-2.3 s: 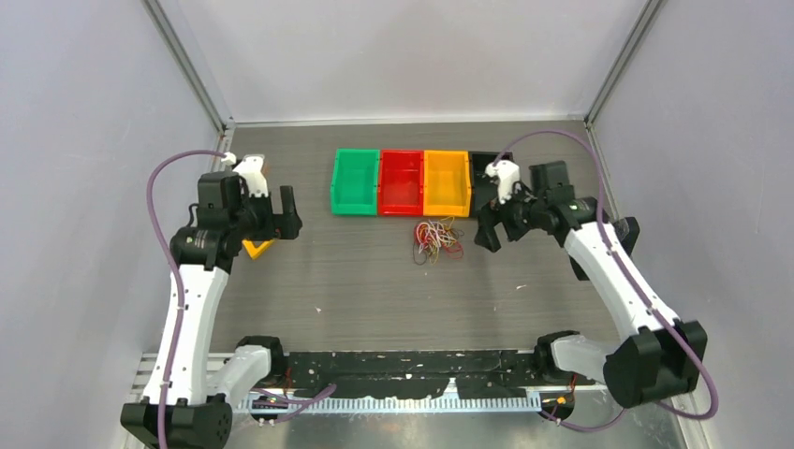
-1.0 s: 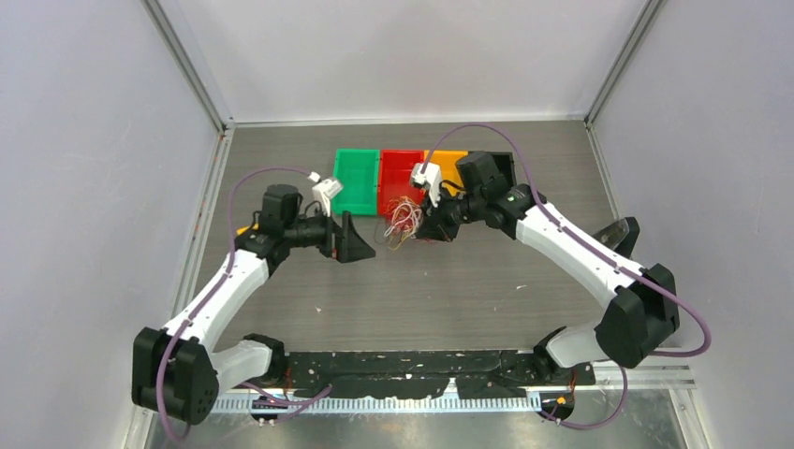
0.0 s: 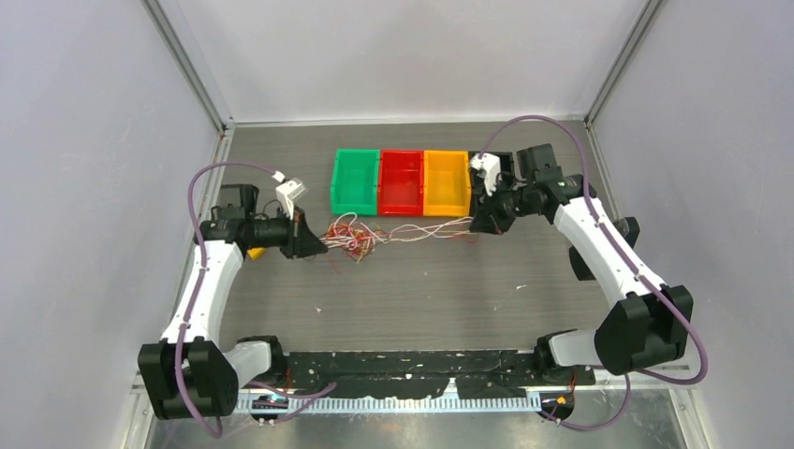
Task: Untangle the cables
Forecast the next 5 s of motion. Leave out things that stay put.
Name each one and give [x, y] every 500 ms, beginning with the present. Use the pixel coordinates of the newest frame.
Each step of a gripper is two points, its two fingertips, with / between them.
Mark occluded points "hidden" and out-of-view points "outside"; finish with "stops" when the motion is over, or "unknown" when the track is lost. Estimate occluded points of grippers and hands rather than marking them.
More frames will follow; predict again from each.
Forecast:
tangled multicolored cable bundle: [365, 237] [378, 248] [398, 259] [418, 270] [421, 273] [419, 277] [398, 257] [394, 253] [421, 236] [470, 221] [488, 237]
dark brown cable: [354, 239] [360, 247] [373, 253] [385, 260] [391, 264] [392, 267] [377, 240] [372, 229] [372, 239] [349, 236] [358, 244]
white cable: [395, 231] [408, 244] [423, 258] [438, 272] [450, 281] [450, 285] [403, 259] [395, 258] [417, 243] [463, 226] [479, 239]
red cable: [355, 238] [364, 247] [380, 255] [397, 264] [399, 267] [397, 271] [385, 250] [384, 245] [389, 228] [404, 220] [409, 229]
robot's left gripper: [325, 247]/[325, 247] [291, 261]/[292, 261] [292, 269]/[293, 270] [316, 261]/[333, 286] [359, 260]/[374, 268] [350, 256]/[373, 263] [346, 258]/[370, 261] [369, 243]/[383, 247] [342, 245]/[343, 245] [271, 245]/[272, 245] [243, 250]/[244, 250]
robot's right gripper: [474, 228]/[474, 227] [529, 222]/[529, 222] [549, 238]/[549, 238] [498, 257]/[516, 237] [418, 254]/[431, 243] [401, 270]/[402, 268] [385, 231]/[386, 230] [383, 236]/[383, 235] [418, 216]/[418, 215] [508, 195]/[509, 195] [539, 217]/[540, 217]

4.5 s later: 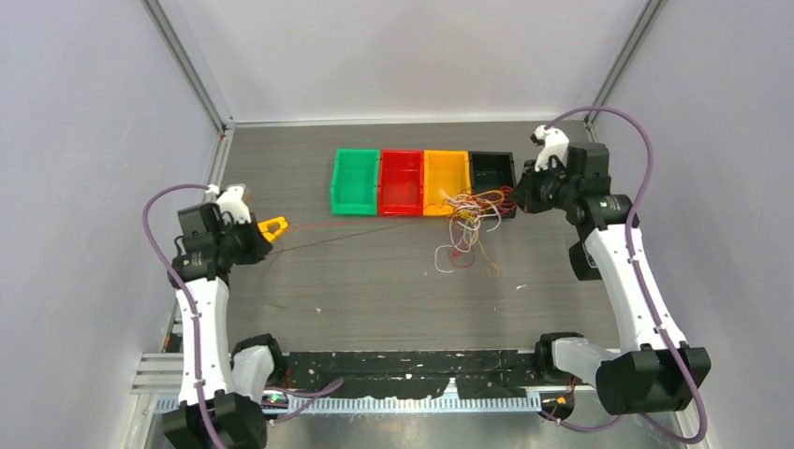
tangled multicolored cable bundle: [471, 221] [489, 237] [476, 266] [469, 275] [469, 275] [469, 275] [469, 275] [469, 275] [471, 281] stops
dark brown cable: [349, 236] [358, 244] [377, 280] [390, 289] [394, 285] [393, 280] [394, 274] [398, 274] [401, 269] stops
white cable: [464, 226] [480, 239] [468, 263] [463, 270] [464, 270] [464, 270] [464, 270] [464, 270] [466, 275] stops
red cable: [404, 220] [409, 229] [397, 273] [403, 283] [411, 274] [415, 262] [438, 260] stops
robot's left gripper: [268, 245]/[269, 245] [243, 249]/[244, 249] [318, 257]/[318, 258] [350, 263]/[351, 264] [358, 259]/[358, 260] [347, 252]/[351, 255] [337, 254]/[359, 265] [372, 245]/[392, 245] [375, 232]/[376, 233] [380, 245]/[396, 248] [391, 222]/[396, 248]
robot's right gripper: [512, 196]/[513, 195] [539, 218]/[540, 217] [494, 257]/[514, 244] [402, 257]/[410, 236] [374, 255]/[378, 243] [389, 249]/[389, 249] [433, 226]/[433, 226] [448, 246]/[448, 246] [465, 272]/[470, 264] [470, 274]/[475, 267] [464, 269]/[470, 262]

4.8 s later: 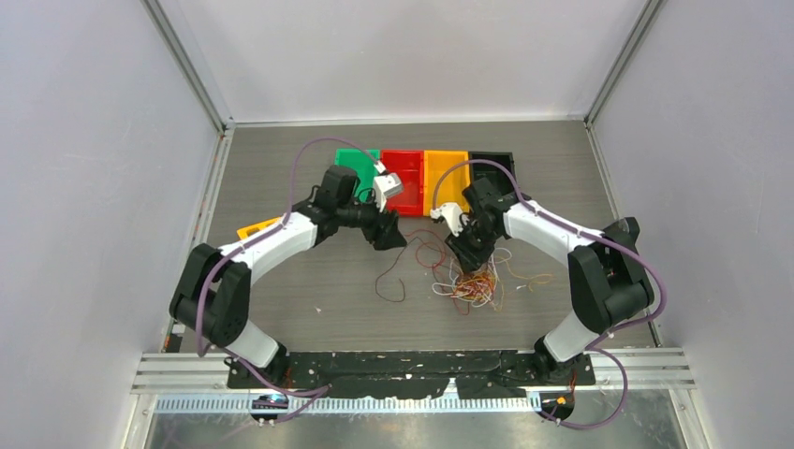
tangled multicolored cable bundle: [474, 283] [474, 282] [474, 282] [475, 280] [479, 269] [479, 251] [478, 255] [481, 272] [476, 271] [455, 270] [452, 270]
dark brown cable: [399, 267] [400, 269] [401, 271] [405, 257] [373, 220] [328, 190] [337, 212] [366, 269] [365, 297] stops
white cable: [468, 278] [468, 277] [468, 277] [470, 276] [475, 267] [476, 250] [477, 254] [483, 270] [481, 270] [457, 270] [452, 269]
red cable: [439, 258] [444, 260] [447, 260] [444, 259] [446, 251] [463, 241] [468, 243] [462, 253] [460, 255] [448, 257] [446, 255]
robot's left gripper: [397, 226]/[406, 243] [413, 230]/[406, 256] [434, 243]/[427, 255] [422, 225]/[422, 226] [334, 153]/[335, 154] [231, 137]/[232, 137] [211, 129]/[213, 130] [304, 243]/[305, 243] [327, 240]/[350, 257] [394, 261]/[413, 276] [419, 252]/[427, 256]
robot's right gripper: [465, 271]/[469, 265] [470, 247]/[478, 240] [487, 261]/[501, 251] [482, 270]/[498, 257] [493, 264]/[493, 263] [506, 253]/[506, 252] [528, 249]/[528, 249] [495, 256]/[511, 235] [476, 284]/[481, 277] [449, 272]/[449, 271] [441, 274]/[442, 273]

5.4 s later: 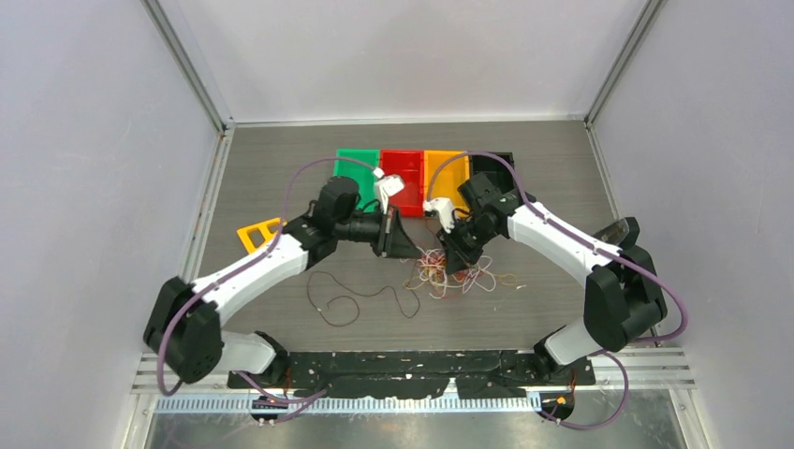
tangled multicolored cable bundle: [450, 270] [467, 267] [484, 263] [498, 260] stops
dark brown cable: [360, 298] [368, 292] [376, 287] [383, 283] stops
white cable: [449, 268] [392, 235] [334, 203] [294, 175] [326, 164] [320, 139] [326, 146] [343, 157] [356, 178] [358, 189] [360, 163]
red cable: [445, 253] [452, 249] [459, 245] [464, 242] stops
robot's left gripper: [420, 252]/[421, 253] [315, 156]/[315, 156] [228, 92]/[229, 92] [243, 89]/[244, 89] [299, 78]/[299, 78] [295, 61]/[296, 61] [302, 49]/[303, 50] [329, 75]/[330, 75] [348, 149]/[349, 149] [357, 174]/[357, 174] [348, 114]/[349, 115]
robot's right gripper: [450, 271]/[450, 270] [495, 262]/[496, 261] [526, 271]/[527, 271] [511, 266]/[521, 256] [501, 267]/[516, 255] [500, 267]/[515, 256] [499, 266]/[514, 255] [498, 268]/[512, 258] stops

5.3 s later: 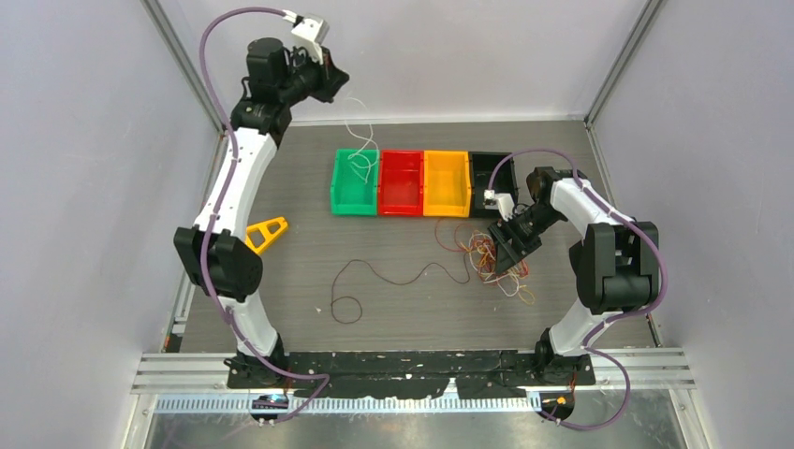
tangled multicolored cable bundle: [498, 260] [498, 260] [498, 260] [498, 260] [496, 264] [452, 265] [434, 278] [432, 280] [433, 278] [437, 277] [424, 281]
dark brown cable: [383, 283] [383, 283] [383, 283] [383, 283] [383, 283] [367, 287] [363, 292] [362, 293] [362, 293] [363, 293] [358, 297]
white cable: [361, 146] [357, 176] stops
red cable: [464, 242] [464, 242] [464, 242] [464, 242] [464, 242] [443, 253] [430, 265] [428, 267] [427, 263] [409, 246] [400, 243]
robot's left gripper: [347, 75]/[348, 75] [350, 169]/[350, 170] [356, 154]/[357, 154] [349, 167]/[366, 174] [325, 135]/[354, 156] [372, 221]/[382, 241] [405, 232]/[408, 245] [423, 250]/[426, 258] [426, 248]/[426, 249] [394, 224]/[394, 224] [397, 210]/[397, 211]
robot's right gripper: [497, 272]/[511, 263] [498, 273]/[510, 263] [497, 273]/[510, 263] [499, 273]/[513, 263] [491, 268]/[508, 256] [463, 265]/[463, 264] [450, 275]/[450, 274] [448, 274]/[448, 273] [450, 270]/[450, 268] [474, 275]/[482, 255] [417, 251]/[432, 227]

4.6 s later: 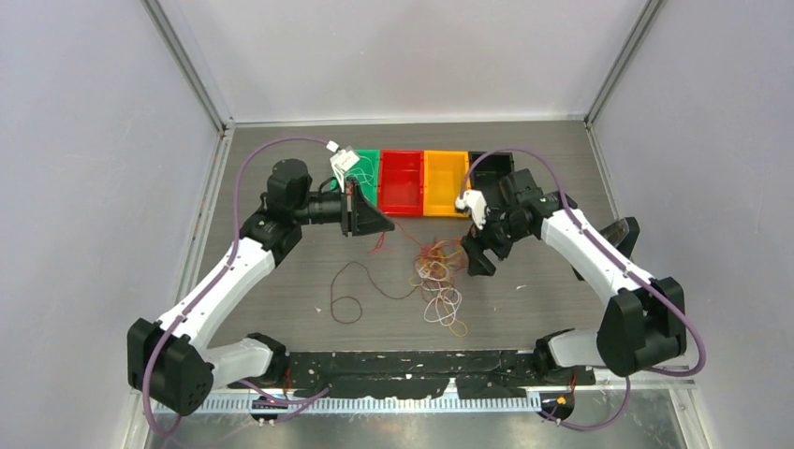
tangled multicolored cable bundle: [438, 277] [422, 282] [425, 284] [426, 289] [425, 290] [425, 287] [376, 189] [411, 266] [419, 272] stops
dark brown cable: [363, 293] [357, 298] [357, 299] [356, 300] [355, 300] [355, 300] [342, 280] stops
red cable: [406, 243] [398, 243] [389, 193] [346, 143] [323, 118] [335, 128] [384, 147] [365, 192] [386, 180] [411, 166] [416, 151]
robot's left gripper: [394, 224]/[395, 224] [397, 209]/[397, 209] [369, 140]/[369, 141] [301, 60]/[301, 62] outside outside [331, 162]/[332, 163] [337, 172]/[337, 172] [365, 173]/[365, 174] [408, 140]/[409, 140] [404, 145]/[408, 147]
robot's right gripper: [468, 273]/[480, 248] [408, 252]/[423, 228] [407, 256]/[412, 252] [416, 273]/[421, 267] [410, 279]/[422, 265] [396, 239]/[397, 237] [400, 118]/[400, 117] [392, 178]/[392, 177] [418, 166]/[419, 165] [427, 146]/[427, 146] [420, 139]/[420, 139]

